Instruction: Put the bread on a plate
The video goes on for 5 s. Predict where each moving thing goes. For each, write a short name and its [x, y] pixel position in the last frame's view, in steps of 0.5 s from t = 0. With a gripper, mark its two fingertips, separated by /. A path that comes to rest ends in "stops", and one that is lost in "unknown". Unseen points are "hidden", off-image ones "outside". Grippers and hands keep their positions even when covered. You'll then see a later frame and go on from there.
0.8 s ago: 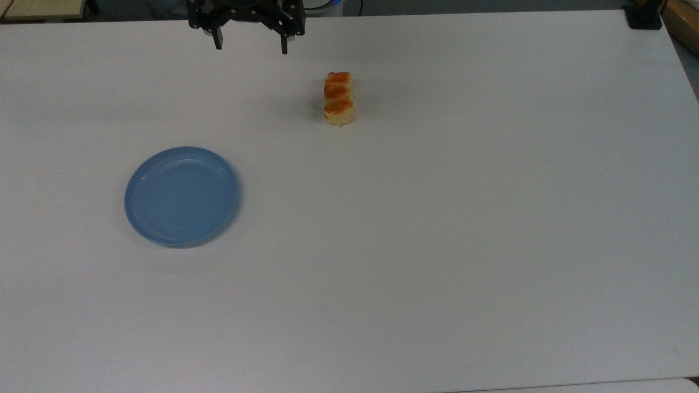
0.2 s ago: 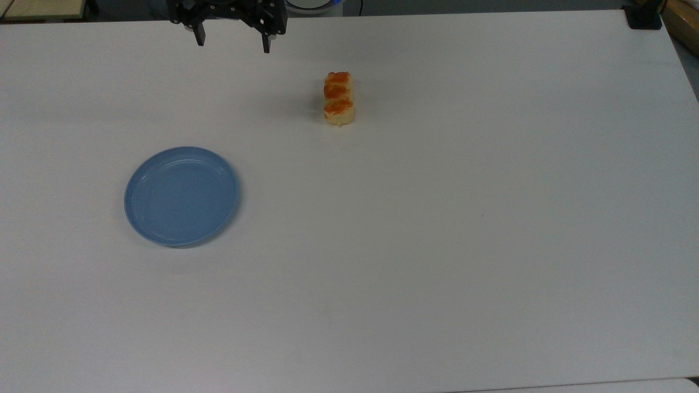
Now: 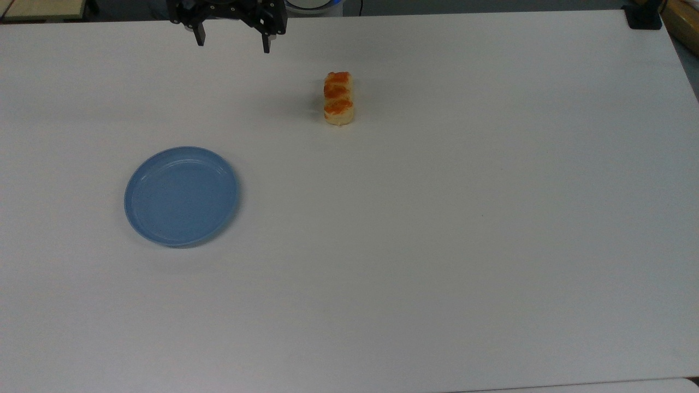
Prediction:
golden bread roll: [339, 98] [339, 98] [339, 98] [339, 98] [339, 98] [339, 98] [338, 98] [323, 88] [274, 89] [199, 127] [170, 174]
gripper: [207, 45]/[265, 51] [204, 44]/[264, 50] [221, 50]/[279, 53] [266, 63]/[321, 62] [302, 79]/[351, 78] [330, 82]/[374, 79] [326, 99]/[367, 98] [339, 104]/[347, 104] [274, 75]/[282, 75] [197, 135]/[205, 136] [172, 173]/[184, 175]

